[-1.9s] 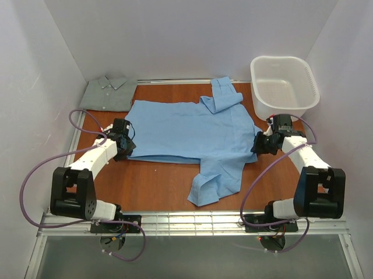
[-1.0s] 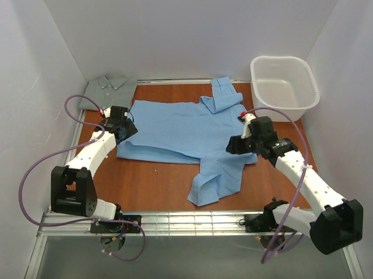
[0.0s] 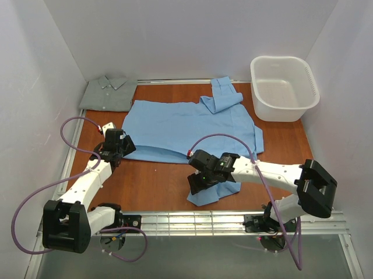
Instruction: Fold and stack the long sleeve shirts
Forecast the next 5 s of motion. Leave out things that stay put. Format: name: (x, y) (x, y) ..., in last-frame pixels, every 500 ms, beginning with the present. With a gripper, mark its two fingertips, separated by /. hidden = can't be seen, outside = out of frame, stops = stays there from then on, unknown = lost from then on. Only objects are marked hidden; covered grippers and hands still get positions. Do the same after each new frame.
light blue long sleeve shirt: (194, 138) (194, 133) (193, 128) stops
left gripper: (136, 149)/(124, 158) (136, 149)/(124, 157) (137, 149)/(125, 157) (137, 149)/(125, 157) (137, 149)/(125, 158) (140, 149)/(128, 159) (146, 149)/(134, 161) (151, 150)/(140, 164) (152, 155)/(143, 171) (149, 150)/(144, 166) (149, 148)/(143, 163)
right gripper: (189, 183)/(193, 194) (187, 148)/(190, 155) (185, 112)/(188, 117) (186, 109)/(188, 112) (171, 118)/(173, 121) (172, 128)/(174, 131) (190, 142)/(194, 146) (209, 152)/(214, 158) (226, 149)/(233, 155) (231, 152)/(245, 159) (230, 153)/(244, 160)

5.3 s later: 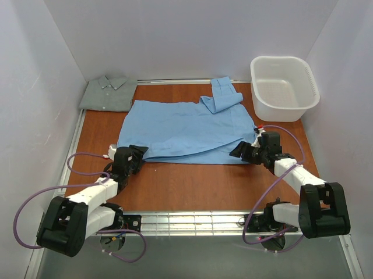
left gripper: (149, 148)/(143, 163) (146, 149)/(143, 158) (144, 151)/(143, 153) (150, 115)/(149, 118) (152, 120)/(151, 122) (145, 150)/(143, 152) (145, 144)/(143, 146) (158, 95)/(159, 98) (150, 127)/(150, 131) (142, 145)/(138, 151) (146, 131)/(139, 140)
right gripper: (230, 153)/(243, 161) (229, 153)/(243, 161) (230, 155)/(243, 162) (232, 157)/(244, 164) (232, 157)/(244, 164) (231, 158)/(242, 165) (231, 156)/(242, 163) (231, 156)/(242, 163) (231, 155)/(242, 162) (228, 154)/(240, 160) (219, 145)/(230, 150)

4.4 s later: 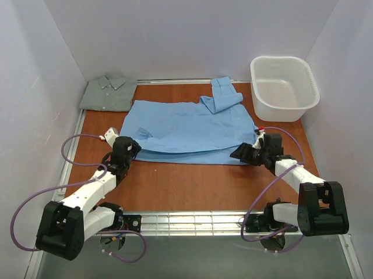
left gripper: (141, 148)/(138, 153) (145, 134)/(139, 142) (148, 130)/(139, 139) (147, 137)/(137, 145) (146, 138)/(137, 145) (145, 134)/(140, 139) (146, 128)/(142, 131) (145, 124)/(136, 130) (154, 128)/(143, 137) (144, 134)/(134, 144) (138, 138)/(129, 148)
right gripper: (230, 155)/(242, 162) (221, 147)/(232, 152) (215, 143)/(225, 147) (214, 146)/(225, 149) (216, 150)/(227, 153) (219, 152)/(230, 156) (224, 153)/(235, 159) (221, 144)/(232, 148) (200, 128)/(211, 134) (221, 136)/(231, 143) (232, 141)/(240, 148)

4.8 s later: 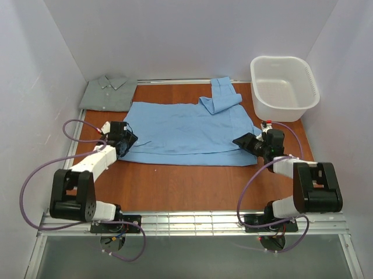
light blue long sleeve shirt: (191, 130) (191, 131) (191, 133) (191, 134) (193, 142) (195, 151) (197, 157) (197, 157) (197, 157) (195, 156) (193, 155)
left gripper: (137, 138)/(129, 148) (140, 138)/(130, 147) (143, 137)/(131, 147) (146, 136)/(133, 146) (146, 143)/(130, 154) (145, 151)/(128, 162) (144, 153)/(126, 163) (142, 143)/(128, 151) (140, 134)/(130, 139) (137, 128)/(132, 131) (135, 129)/(132, 131)
right gripper: (233, 141)/(242, 148) (229, 141)/(238, 148) (226, 142)/(233, 147) (222, 142)/(228, 147) (223, 154)/(231, 157) (225, 168)/(236, 168) (228, 171)/(238, 170) (232, 152)/(239, 153) (236, 134)/(239, 137) (239, 124)/(240, 129) (239, 121)/(241, 126)

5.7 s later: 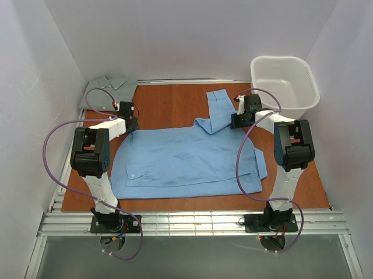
left gripper: (134, 130)/(132, 132) (133, 131)/(130, 133) (130, 133)/(128, 135) (127, 146)/(125, 148) (128, 134)/(121, 139) (132, 125)/(119, 136) (133, 123)/(120, 136) (134, 128)/(125, 139) (135, 125)/(126, 136) (136, 127)/(128, 138) (135, 133)/(131, 140)
right gripper: (231, 123)/(232, 128) (234, 122)/(234, 125) (236, 125)/(237, 127) (238, 140)/(239, 142) (243, 138)/(244, 141) (242, 138)/(242, 141) (240, 139)/(241, 141) (239, 140)/(240, 143) (238, 142)/(239, 144) stops

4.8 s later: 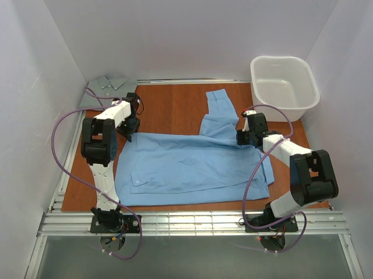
light blue long sleeve shirt: (196, 160) (196, 161) (196, 163) (197, 165) (198, 167) (198, 168) (198, 168) (198, 168) (198, 168) (196, 174) (194, 180)
left gripper: (137, 131)/(131, 142) (133, 135)/(131, 138) (128, 142)/(126, 145) (128, 156)/(121, 163) (131, 156)/(121, 166) (133, 145)/(121, 155) (137, 147)/(125, 155) stops
right gripper: (237, 142)/(238, 145) (238, 143)/(238, 145) (240, 142)/(241, 144) (243, 149)/(244, 152) (241, 143)/(243, 147) (237, 126)/(242, 133) (229, 113)/(232, 119) (225, 113)/(227, 118) (224, 112)/(226, 116) (214, 134)/(216, 137) (200, 190)/(202, 192)

